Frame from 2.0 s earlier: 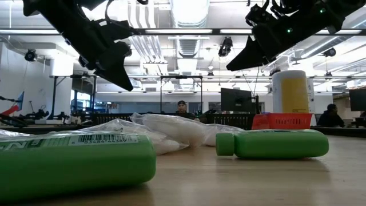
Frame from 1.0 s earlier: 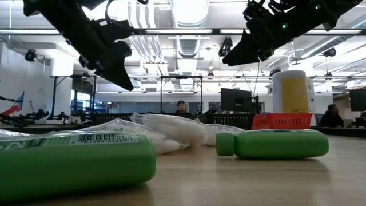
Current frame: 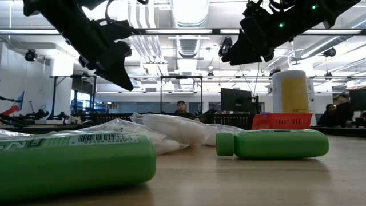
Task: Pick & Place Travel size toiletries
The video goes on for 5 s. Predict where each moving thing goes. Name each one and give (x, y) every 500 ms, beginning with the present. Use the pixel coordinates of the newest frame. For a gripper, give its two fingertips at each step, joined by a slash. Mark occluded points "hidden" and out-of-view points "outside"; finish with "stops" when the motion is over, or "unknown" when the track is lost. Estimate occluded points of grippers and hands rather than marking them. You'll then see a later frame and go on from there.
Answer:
robot's left gripper: (129, 86)/(132, 87) (129, 86)/(132, 87) (129, 86)/(132, 87) (129, 86)/(132, 87) (129, 86)/(132, 87) (129, 86)/(132, 87) (129, 86)/(131, 87) (128, 86)/(130, 88) (103, 106)/(101, 106) (54, 119)/(43, 113) (65, 121)/(56, 115)

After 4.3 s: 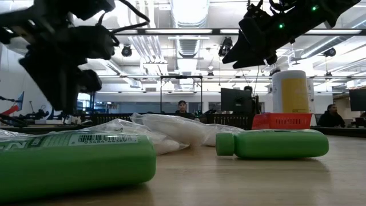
small clear plastic bag with white contents: (7, 141) (7, 141) (7, 141) (7, 141) (7, 141) (7, 141) (7, 141) (7, 139) (8, 137) (30, 136) (78, 111)
robot's left gripper: (70, 113)/(62, 109) (56, 120)/(43, 113) (82, 124)/(71, 117) (69, 127)/(36, 109) (53, 140)/(17, 115) (32, 157)/outside outside outside outside (27, 142)/(27, 142) (78, 92)/(78, 92)

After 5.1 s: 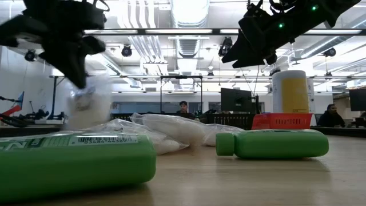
small clear plastic bag with white contents: (89, 105) (122, 76) (129, 89) (130, 113) (134, 116) stops
robot's left gripper: (86, 85)/(86, 85) (116, 60)/(116, 60) (125, 76)/(125, 76) (129, 99)/(129, 99) (132, 101)/(132, 102) (133, 100)/(132, 102) (131, 96)/(129, 100) (132, 81)/(129, 87) (132, 81)/(127, 84) (139, 74)/(131, 74) (137, 88)/(125, 90)

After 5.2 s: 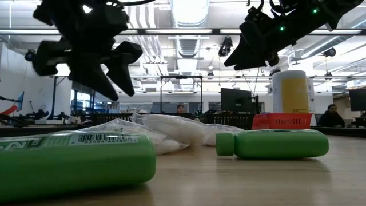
black plastic basket: (228, 124) (228, 124) (231, 118) (234, 111) (234, 114) (233, 121) (234, 119) (228, 123) (211, 118) (213, 121) (215, 124)
black plastic basket: (124, 124) (124, 124) (124, 124) (124, 124) (124, 124) (124, 124) (124, 124) (121, 124) (113, 125) stops
robot's left gripper: (133, 94)/(118, 99) (130, 92)/(112, 97) (127, 93)/(109, 97) (126, 94)/(109, 99) (126, 97)/(109, 102) (127, 97)/(110, 103) (129, 98)/(113, 104) stops
robot's right gripper: (225, 65)/(234, 69) (226, 68)/(236, 73) (228, 78)/(238, 90) (228, 114)/(237, 125) (229, 111)/(239, 120) (235, 109)/(244, 117) (268, 124)/(283, 133) (258, 113)/(273, 127) (233, 101)/(244, 115) (248, 112)/(261, 124) (278, 93)/(274, 115)

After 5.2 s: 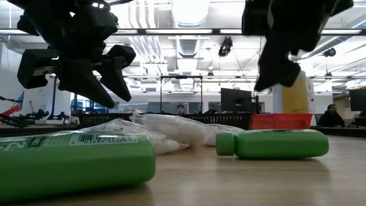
small green bottle: (273, 144) (273, 144) (273, 144) (273, 144) (273, 144) (273, 144) (273, 144) (273, 144) (273, 144) (272, 144) (259, 127)
robot's left gripper: (129, 98)/(114, 104) (128, 99)/(114, 105) (122, 105)/(107, 111) stops
robot's right gripper: (262, 68)/(258, 92) (257, 86)/(251, 108) (255, 101)/(252, 110) (258, 90)/(253, 104) (263, 109)/(254, 118) (270, 128)/(255, 129) (278, 149)/(257, 144) (279, 155)/(258, 150) (278, 153)/(261, 152) (280, 157)/(262, 152) (263, 126)/(254, 128)

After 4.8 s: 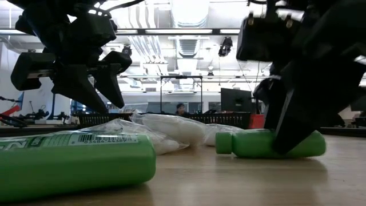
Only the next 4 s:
small green bottle: (271, 144) (241, 103) (216, 75) (218, 94) hidden hidden hidden hidden hidden
robot's left gripper: (122, 105)/(107, 111) (122, 105)/(107, 111) (123, 105)/(108, 110) (123, 105)/(108, 110) (123, 105)/(108, 110) (122, 106)/(107, 111) (97, 120)/(74, 124) (92, 113)/(65, 113) (93, 114)/(66, 114)
robot's right gripper: (276, 152)/(264, 150) (244, 86)/(242, 88) (214, 79)/(217, 78) (216, 98)/(219, 98) (219, 107)/(225, 105) (222, 104)/(226, 104) (231, 94)/(233, 97) (223, 71)/(224, 86) (214, 63)/(209, 81)

